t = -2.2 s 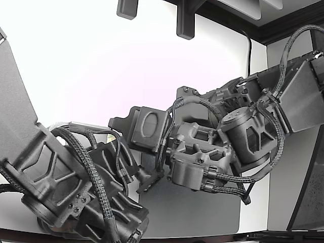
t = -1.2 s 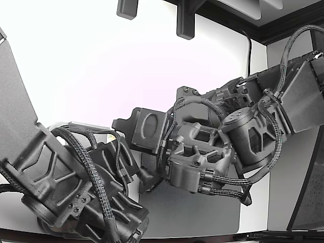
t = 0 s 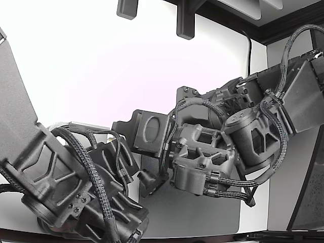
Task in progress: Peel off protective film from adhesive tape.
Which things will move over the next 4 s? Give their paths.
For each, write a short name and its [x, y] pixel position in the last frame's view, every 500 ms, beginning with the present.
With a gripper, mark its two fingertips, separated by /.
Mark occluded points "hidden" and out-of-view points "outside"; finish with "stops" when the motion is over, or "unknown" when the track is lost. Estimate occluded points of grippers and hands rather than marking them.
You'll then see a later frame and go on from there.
small yellowish protective film: [111, 137] [112, 136] [112, 136] [112, 136] [114, 136] [119, 135] [128, 130] hidden hidden
right gripper: [112, 128]/[113, 131] [113, 129]/[114, 132] [113, 130]/[114, 133] [112, 130]/[114, 133] [114, 130]/[115, 133] [118, 128]/[119, 132] [126, 123]/[128, 126] [145, 83]/[143, 96] [158, 49]/[152, 71]

